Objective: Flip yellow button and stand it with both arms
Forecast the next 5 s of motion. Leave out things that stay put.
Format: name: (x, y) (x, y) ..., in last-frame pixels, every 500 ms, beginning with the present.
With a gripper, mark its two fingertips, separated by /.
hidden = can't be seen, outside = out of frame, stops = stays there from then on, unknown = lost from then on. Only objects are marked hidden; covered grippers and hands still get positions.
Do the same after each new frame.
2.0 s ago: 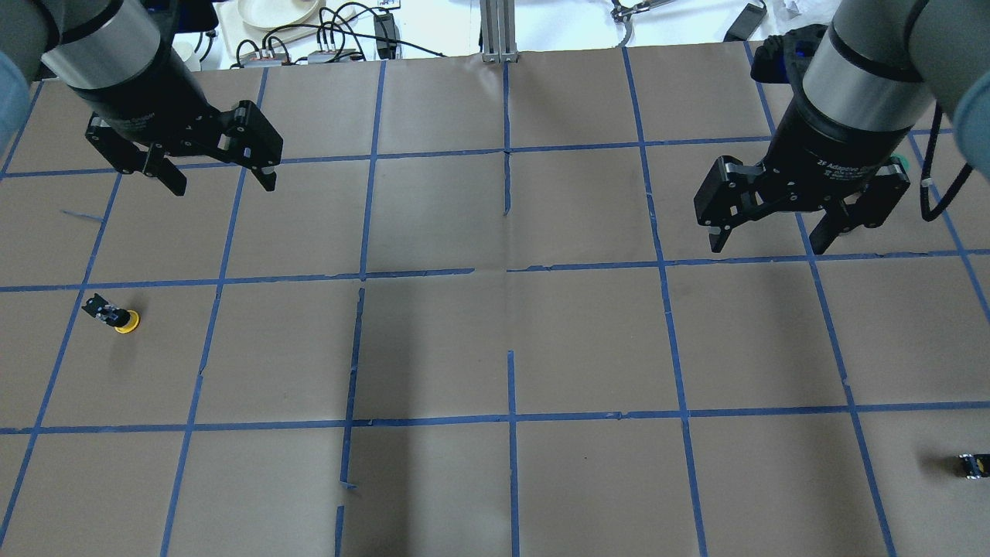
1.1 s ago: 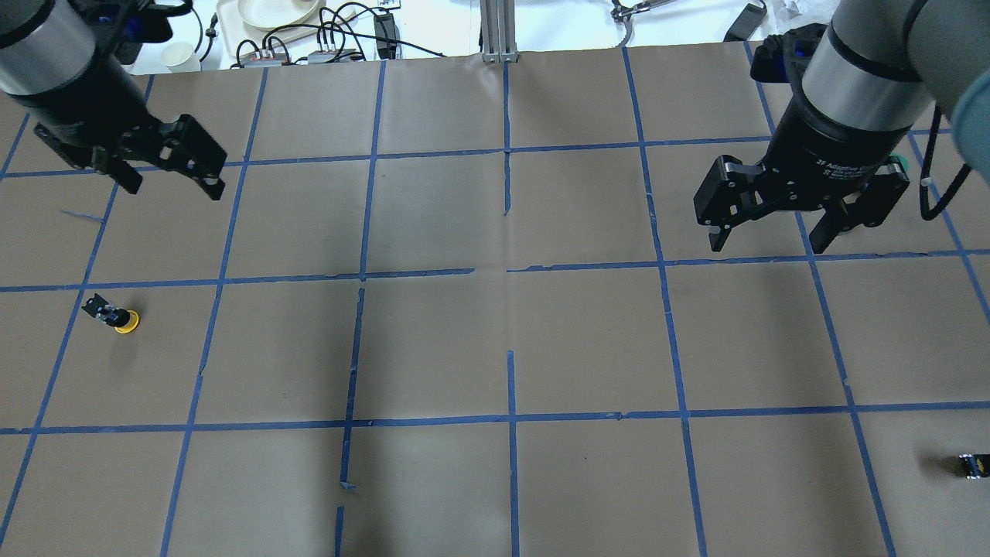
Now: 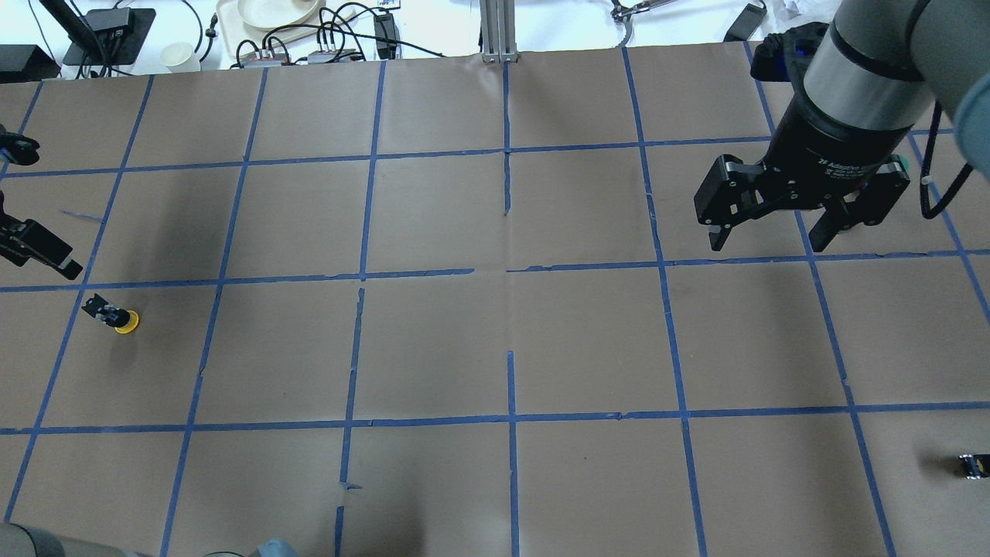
yellow push button: (111, 314) (111, 314) (111, 314) (111, 314) (111, 314) (111, 314) (116, 310) (152, 281) (210, 251) (293, 217) (363, 164)
robot's left gripper: (30, 262)/(78, 273) (53, 283)/(92, 302) (80, 292)/(115, 314) (85, 294)/(119, 318) (87, 300)/(120, 324) (95, 304)/(120, 323) (99, 305)/(114, 316) (124, 267)/(138, 279) (202, 255)/(211, 263) (289, 225)/(295, 223) (357, 172)/(361, 156)
robot's right gripper: (717, 243)/(809, 245) (716, 241)/(807, 244) (719, 240)/(810, 243) (720, 239)/(812, 242) (712, 229)/(804, 247) (708, 224)/(799, 244) (709, 226)/(800, 245) (698, 223)/(787, 246) (661, 176)/(739, 221) (637, 98)/(692, 170) (590, 94)/(631, 176)

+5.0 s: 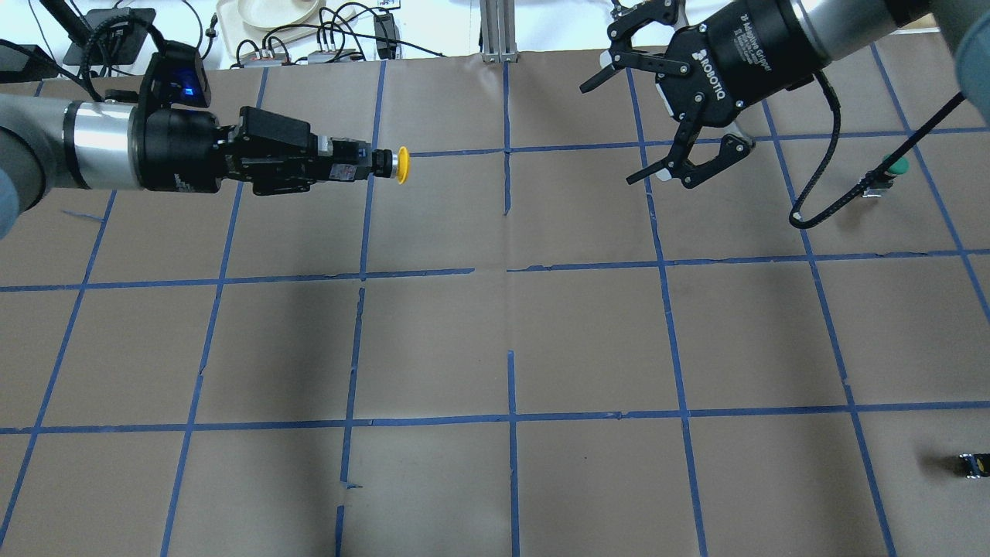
yellow push button: (367, 161) (436, 111) (463, 98) (466, 95) (466, 95) (466, 92) (468, 87) (558, 89) (660, 141) (761, 209) (867, 267)
robot's left gripper: (361, 170)/(364, 154) (434, 121)/(433, 94) (459, 111)/(456, 81) (460, 110)/(457, 79) (460, 111)/(457, 81) (460, 111)/(457, 81) (456, 128)/(450, 69) (440, 171)/(446, 102) (372, 216)/(412, 181) (271, 198)/(335, 187) (215, 179)/(293, 175)
robot's right gripper: (587, 94)/(629, 176) (546, 67)/(577, 156) (510, 44)/(534, 138) (499, 31)/(521, 129) (495, 48)/(510, 119) (494, 65)/(503, 108) (497, 64)/(506, 107) (578, 56)/(589, 96) (681, 122)/(702, 152) (767, 182)/(797, 202) (869, 239)/(901, 257)

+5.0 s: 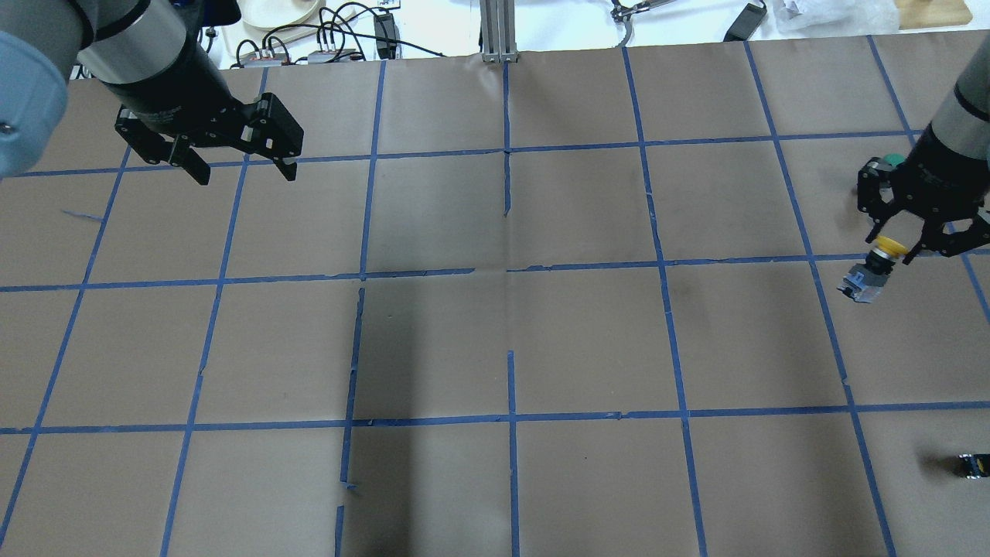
yellow push button: (872, 269) (910, 287) hidden hidden hidden hidden hidden hidden hidden (930, 303) (930, 303)
robot's left gripper: (215, 179)/(293, 174) (212, 177)/(292, 172) (201, 166)/(283, 163) (197, 159)/(279, 156) (197, 157)/(279, 154) (196, 156)/(278, 153) (195, 156)/(277, 153) (194, 155)/(277, 152) (193, 158)/(276, 155) (197, 162)/(279, 159) (197, 167)/(279, 164)
robot's right gripper: (873, 240)/(904, 258) (920, 263)/(951, 281) (937, 272)/(965, 291) (945, 270)/(971, 289) (946, 262)/(970, 282) (939, 268)/(961, 288) (933, 274)/(955, 295) (937, 272)/(967, 297) (937, 252)/outside (957, 232)/outside (896, 214)/(975, 245)

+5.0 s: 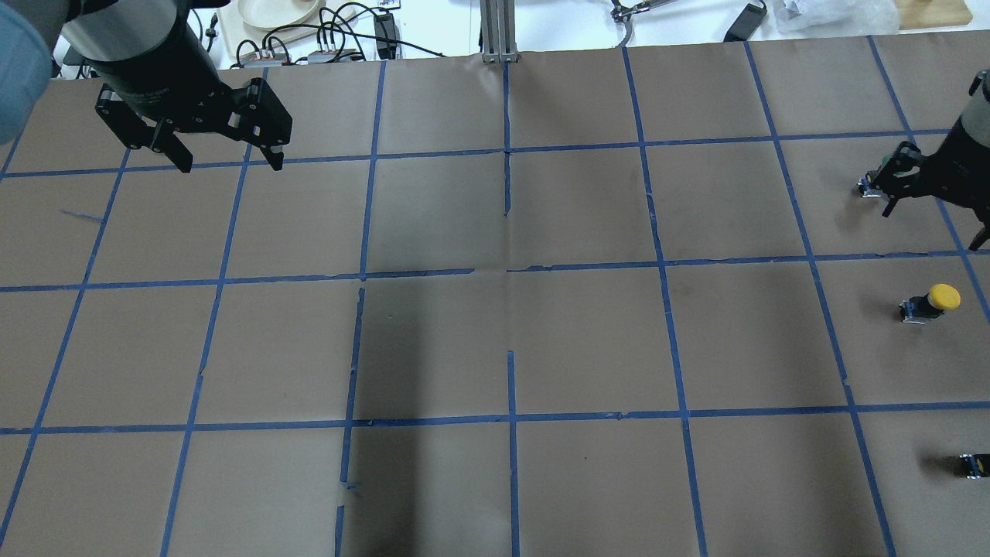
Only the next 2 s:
robot's right gripper: (893, 213)/(973, 244) (798, 185)/(886, 202) (687, 207)/(773, 218) (693, 214)/(777, 224) (703, 210)/(789, 222)

